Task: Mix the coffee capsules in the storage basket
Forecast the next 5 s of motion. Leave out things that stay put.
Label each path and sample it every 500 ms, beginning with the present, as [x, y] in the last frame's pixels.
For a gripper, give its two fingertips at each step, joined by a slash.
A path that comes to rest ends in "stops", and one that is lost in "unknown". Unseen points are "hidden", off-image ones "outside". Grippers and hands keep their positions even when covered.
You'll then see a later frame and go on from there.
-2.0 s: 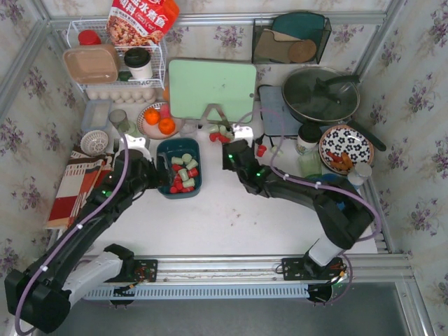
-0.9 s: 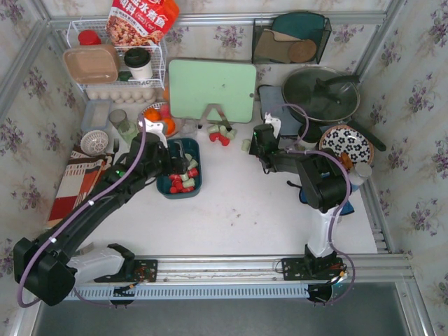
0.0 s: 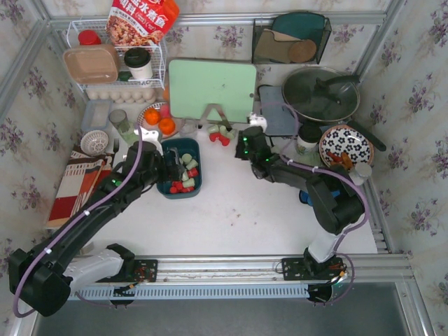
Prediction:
pale green coffee capsule: [277, 150] [277, 150] [277, 150] [277, 150] [277, 150] hidden [277, 150] hidden hidden hidden [232, 163]
robot's left gripper: [161, 169]/[183, 169] [153, 172]/[175, 172] [149, 176]/[172, 176] [149, 176]/[171, 176] [149, 175]/[172, 175] [164, 166]/[186, 167] [166, 165]/[188, 166] [163, 170]/[185, 171] [157, 172]/[179, 173] stops
robot's right gripper: [236, 148]/[244, 148] [183, 162]/[191, 159] [178, 175]/[187, 172] [173, 174]/[187, 168] [211, 151]/[228, 146] [265, 143]/[283, 144] [267, 141]/[283, 143] [271, 148]/[287, 153] [274, 147]/[285, 153] [264, 146]/[274, 150] [230, 164]/[240, 159]

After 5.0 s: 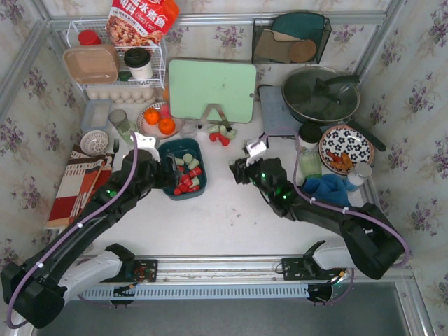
pale green coffee capsule: [232, 162] [228, 180] [223, 190] hidden [222, 190] hidden [176, 151] [174, 152] [173, 154] [173, 155] hidden
robot's left gripper: [158, 172]/[181, 173] [183, 171]/[201, 174] [210, 177]/[224, 184] [218, 182]/[230, 188] [226, 184]/[227, 185] [197, 164]/[200, 164] [174, 145]/[178, 145] [166, 149]/[178, 149] [157, 152]/[173, 151] [155, 152]/[171, 151] [174, 155]/[189, 162]
robot's right gripper: [230, 165]/[240, 159] [225, 188]/[232, 176] [222, 196]/[227, 184] [220, 197]/[225, 185] [221, 196]/[226, 184] [221, 193]/[236, 172] [229, 141]/[255, 136] [231, 142]/[251, 141] [237, 142]/[251, 145] [244, 144]/[248, 145] [234, 142]/[241, 143]

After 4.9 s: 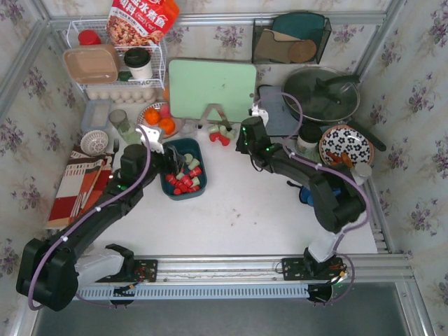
pale green coffee capsule: hidden hidden [223, 168] hidden hidden hidden hidden [186, 150] [187, 151] stops
robot's left gripper: [170, 154]/[185, 158] [204, 159]/[215, 178] [223, 162]/[229, 181] [229, 167]/[232, 177] [220, 164]/[224, 175] [187, 139]/[195, 146] [181, 141]/[190, 144] [174, 143]/[187, 145] [172, 144]/[187, 144] [165, 146]/[181, 147] [165, 153]/[181, 155]
robot's right gripper: [238, 142]/[244, 143] [222, 160]/[227, 159] [219, 172]/[224, 169] [218, 173]/[222, 171] [218, 169]/[227, 166] [228, 168]/[239, 166] [229, 161]/[241, 160] [221, 136]/[232, 133] [220, 136]/[228, 132] [220, 138]/[227, 136] [224, 143]/[230, 141]

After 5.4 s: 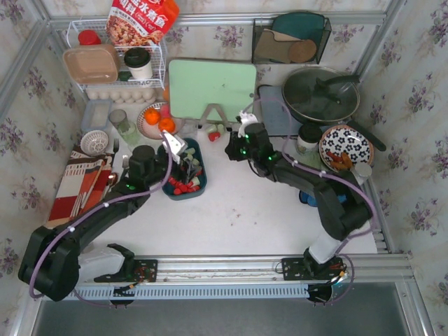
red coffee capsule: hidden [232, 174] [231, 175] [228, 175] hidden hidden hidden [182, 155] stops
robot's left gripper: [188, 154]/[201, 167] [224, 160]/[229, 180] [230, 159]/[235, 178] [229, 164]/[233, 176] [212, 158]/[218, 168] [173, 149]/[184, 153] [172, 152]/[187, 155] [160, 150]/[177, 154] [154, 159]/[172, 163] [155, 160]/[172, 164] [170, 165]/[185, 173]
robot's right gripper: [226, 149]/[232, 148] [226, 167]/[231, 165] [224, 166]/[227, 164] [220, 167]/[226, 164] [227, 162]/[236, 158] [233, 159]/[244, 157] [231, 153]/[243, 151] [240, 132]/[249, 132] [237, 131]/[245, 131] [237, 137]/[244, 138] [231, 141]/[238, 141]

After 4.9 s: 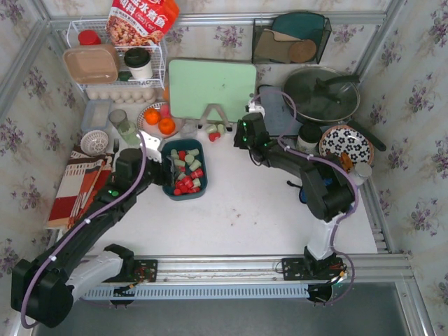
pale green coffee capsule: hidden hidden [222, 171] [220, 172] [218, 173] hidden hidden [182, 164] stops
robot's left gripper: [165, 164]/[181, 170] [202, 170]/[211, 189] [216, 168]/[222, 189] [222, 165]/[228, 183] [225, 171]/[228, 183] [205, 163]/[211, 173] [169, 154]/[179, 159] [164, 156]/[175, 162] [160, 155]/[174, 162] [154, 160]/[175, 168] [149, 164]/[171, 169]
robot's right gripper: [234, 138]/[241, 139] [222, 165]/[228, 163] [219, 175]/[223, 171] [215, 178]/[218, 174] [213, 179]/[219, 172] [219, 172]/[228, 165] [224, 168]/[235, 163] [225, 169]/[236, 164] [225, 169]/[236, 164] [225, 156]/[237, 154] [212, 133]/[224, 136]

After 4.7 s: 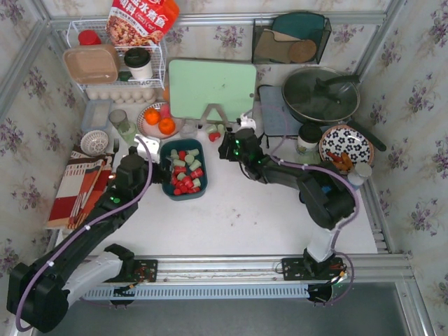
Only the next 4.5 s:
red coffee capsule: [214, 136] [214, 136] hidden hidden [230, 159] [224, 161] [218, 163] hidden hidden hidden
robot's left gripper: [150, 158]/[172, 165] [150, 165]/[172, 169] [150, 164]/[172, 168] [152, 165]/[174, 169] [183, 164]/[199, 174] [212, 165]/[221, 186] [215, 157]/[224, 177] [222, 161]/[226, 171] [216, 162]/[221, 172] [184, 148]/[193, 154]
robot's right gripper: [219, 148]/[231, 148] [210, 130]/[223, 133] [215, 134]/[225, 136] [223, 140]/[231, 140] [227, 159]/[234, 157] [216, 165]/[222, 162] [213, 167]/[218, 163] [213, 165]/[217, 162] [212, 167]/[221, 160] [220, 160]/[233, 155]

